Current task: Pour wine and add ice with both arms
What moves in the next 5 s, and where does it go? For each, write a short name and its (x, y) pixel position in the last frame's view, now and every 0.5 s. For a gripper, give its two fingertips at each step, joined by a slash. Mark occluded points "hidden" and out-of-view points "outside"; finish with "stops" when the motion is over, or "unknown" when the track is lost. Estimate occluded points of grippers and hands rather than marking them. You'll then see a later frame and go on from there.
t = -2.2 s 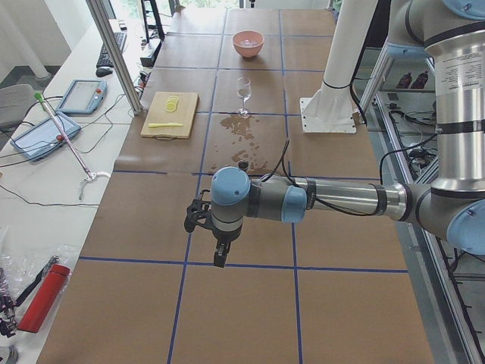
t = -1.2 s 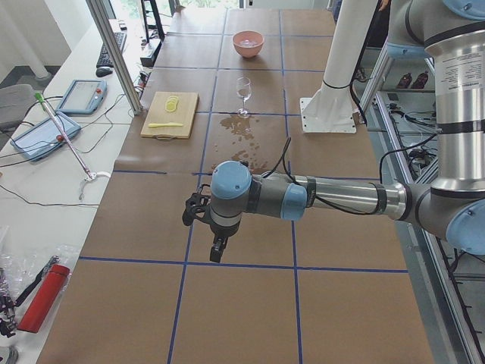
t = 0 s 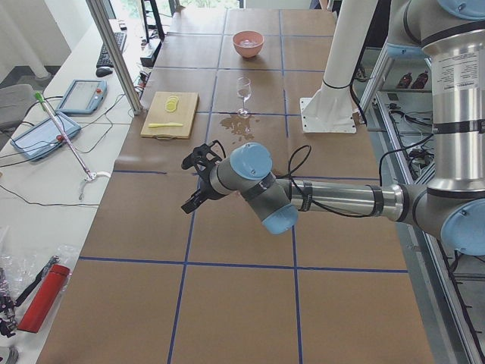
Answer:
robot's left gripper: (186, 208)/(206, 190) (191, 180)/(205, 161) (205, 165)/(214, 147) (220, 165)/(227, 148) (232, 169)/(238, 153) (235, 175)/(240, 160) (237, 179)/(241, 164) (239, 180)/(241, 168) (240, 177)/(241, 170) stops

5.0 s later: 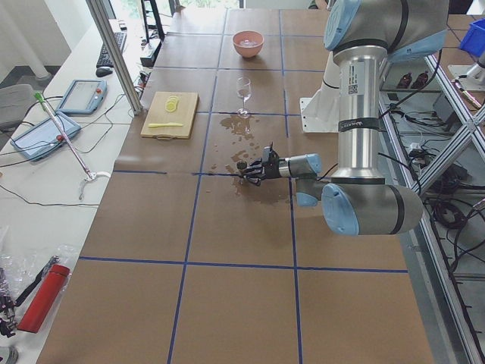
steel jigger: (242, 172) (242, 169) (247, 150) (254, 128) (251, 113) (248, 98) (244, 84) (245, 85) (245, 86) stops
robot's left gripper: (239, 176)/(240, 172) (238, 173)/(239, 169) (238, 156)/(240, 153) (247, 130)/(250, 128) (253, 111)/(257, 110) (245, 103)/(250, 102) (240, 87)/(244, 86) (242, 85)/(246, 84) (246, 88)/(249, 87) stops

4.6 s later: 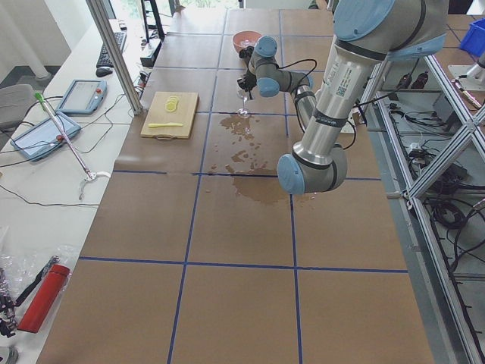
steel jigger: (246, 88) (248, 88) (250, 89) (252, 88) (254, 87) (255, 86) (253, 87) (251, 88) (250, 87) (245, 85) (236, 83)
robot's left gripper: (246, 91)/(250, 90) (247, 92)/(251, 91) (249, 95)/(253, 94) (252, 94)/(256, 93) (254, 93)/(258, 92) (254, 92)/(258, 91) (254, 92)/(258, 91) (251, 93)/(254, 92) (249, 94)/(252, 93) (246, 86)/(250, 85) (235, 83)/(239, 82)

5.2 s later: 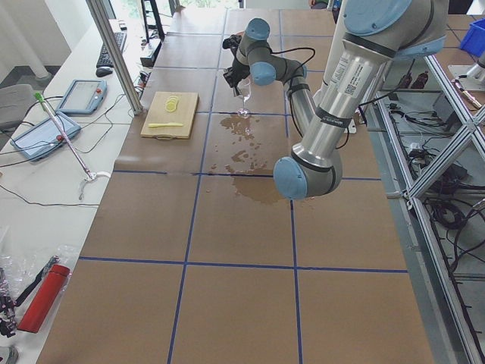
steel jigger: (232, 82) (228, 102) (224, 123) (220, 143) (228, 157) (237, 169) (241, 171) (243, 172) stops
robot's left gripper: (232, 87)/(235, 85) (228, 96)/(231, 94) (221, 129)/(224, 126) (217, 148)/(219, 144) (227, 163)/(229, 159) (234, 174)/(235, 170) (238, 176)/(239, 172) (240, 176)/(241, 172) (241, 176)/(242, 172) (241, 179)/(244, 167) (240, 176)/(243, 159)

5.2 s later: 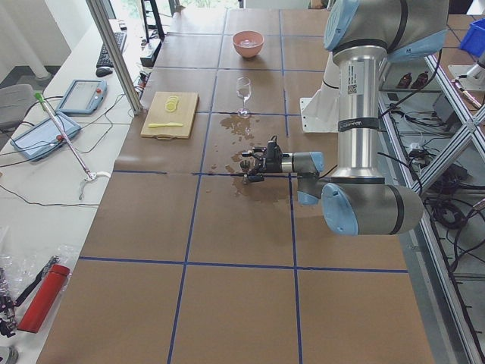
robot's left gripper: (239, 174)/(242, 156) (238, 167)/(242, 148) (229, 158)/(238, 142) (200, 166)/(213, 154) (174, 185)/(189, 169) (175, 221)/(184, 201) (200, 253)/(205, 228) (230, 256)/(231, 229) stops
robot's right gripper: (240, 2)/outside (240, 2)/outside (240, 2)/outside (240, 2)/outside (240, 2)/outside (240, 2)/outside (240, 3)/outside (240, 4)/outside (242, 22)/(240, 16) (248, 40)/(245, 33) (250, 44)/(246, 37)

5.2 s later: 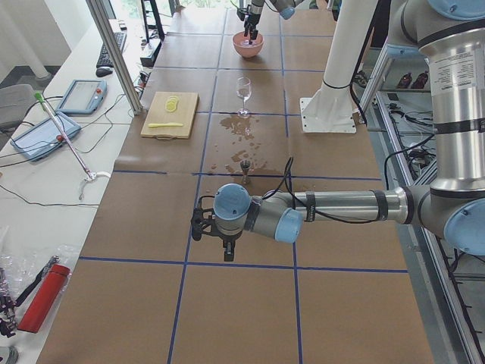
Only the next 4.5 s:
clear ice cube: (249, 43) (249, 43) (249, 43) (249, 43) (249, 43) (248, 42) (247, 41) (243, 34) (238, 34) (235, 34)
robot's left gripper: (228, 254)/(229, 227) (228, 254)/(229, 227) (228, 253)/(229, 227) (228, 253)/(229, 227) (227, 253)/(228, 226) (227, 253)/(228, 226) (227, 253)/(228, 226) (228, 254)/(229, 227) (224, 255)/(226, 229) (221, 268)/(229, 242)
robot's right gripper: (250, 45)/(245, 38) (251, 47)/(246, 41) (250, 46)/(246, 41) (249, 45)/(246, 40) (249, 46)/(246, 41) (248, 45)/(246, 43) (247, 43)/(246, 41) (244, 35)/(243, 34) (239, 35)/(238, 33) (234, 38)/(233, 37)

